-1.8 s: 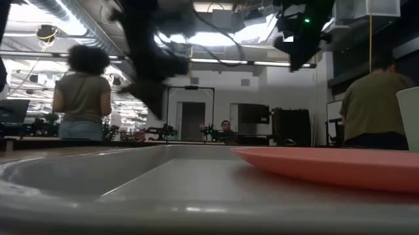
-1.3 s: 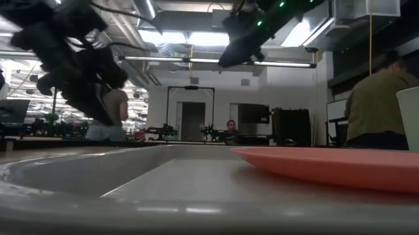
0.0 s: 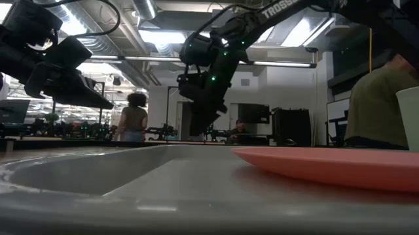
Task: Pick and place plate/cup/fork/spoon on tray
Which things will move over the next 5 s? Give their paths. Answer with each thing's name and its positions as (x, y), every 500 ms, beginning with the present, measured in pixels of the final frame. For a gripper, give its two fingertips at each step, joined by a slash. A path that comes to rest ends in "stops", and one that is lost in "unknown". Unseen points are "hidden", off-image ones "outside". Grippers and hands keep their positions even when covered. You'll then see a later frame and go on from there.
robot's left gripper: (112, 106)/(112, 106) (111, 107)/(111, 107) (113, 107)/(113, 107) (113, 107)/(113, 107) (113, 108)/(113, 108) (114, 107)/(113, 107) (97, 95)/(97, 95) (108, 102)/(108, 102) (113, 105)/(113, 105) (110, 93)/(110, 93) (110, 91)/(110, 91)
robot's right gripper: (189, 130)/(193, 130) (178, 134)/(181, 134) (166, 125)/(169, 125) (174, 129)/(179, 130) (183, 142)/(188, 142) (178, 134)/(184, 135) (176, 138)/(181, 139) (179, 144)/(185, 144) (186, 147)/(191, 147) stops

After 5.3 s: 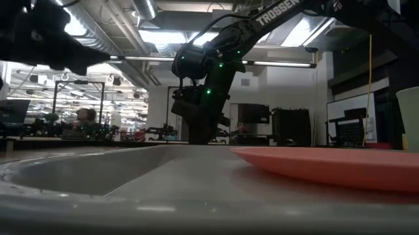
fork with orange handle: hidden hidden hidden hidden hidden (212, 115) (220, 76) (218, 51) (192, 73) (179, 100) (189, 113)
robot's left gripper: (109, 59)/(109, 59) (109, 50)/(109, 50) (109, 50)/(109, 50) (109, 50)/(109, 50) (114, 56)/(114, 56) (114, 57)/(114, 57) (115, 59)/(115, 59) stops
robot's right gripper: (187, 148)/(192, 148) (187, 148)/(192, 148) (187, 148)/(192, 148) (191, 157)/(194, 157) (191, 156)/(193, 156) (196, 114)/(199, 114) (202, 82)/(207, 83) (207, 57)/(214, 60) (177, 101)/(186, 104) (175, 141)/(190, 145) (180, 142)/(196, 146)

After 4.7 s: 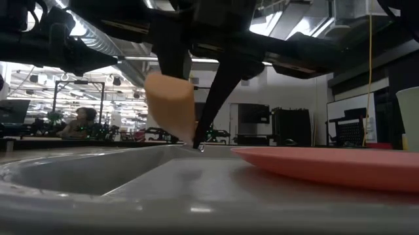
fork with orange handle: (174, 111) (198, 114) (192, 119) (181, 179) stops
robot's right gripper: (175, 141)/(191, 146) (187, 144)/(202, 148) (178, 147)/(194, 151) (184, 146)/(203, 150) (166, 88)/(182, 94) (175, 75)/(186, 76) (204, 86)/(213, 85) (204, 72)/(212, 70) (247, 83)/(253, 82) (251, 105)/(256, 106) (234, 116)/(238, 116)

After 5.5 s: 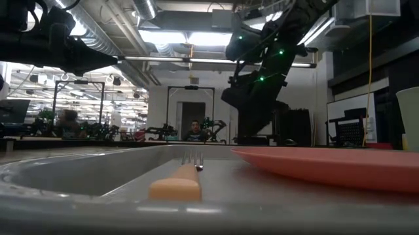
spoon with dark handle: hidden hidden hidden (247, 127) (264, 113) (290, 93) (329, 77) (379, 94) (409, 104) hidden hidden
robot's right gripper: (235, 133)/(243, 133) (234, 153)/(242, 151) (238, 153)/(239, 153) (236, 131)/(236, 131) (258, 112)/(258, 112) (276, 93)/(276, 93) (328, 74)/(328, 74) outside outside outside outside

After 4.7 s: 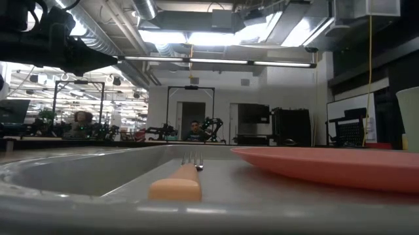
robot's right gripper: outside outside outside outside outside outside outside (234, 97)/(238, 95) (221, 84)/(223, 83) (247, 81)/(247, 82) (293, 89)/(292, 90)

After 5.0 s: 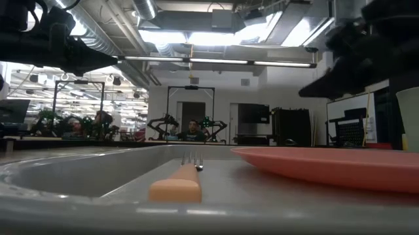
robot's right gripper: (293, 89)/(292, 90) (313, 79)/(310, 81) (328, 81)/(326, 83) (333, 65)/(330, 67) (347, 43)/(343, 45) stops

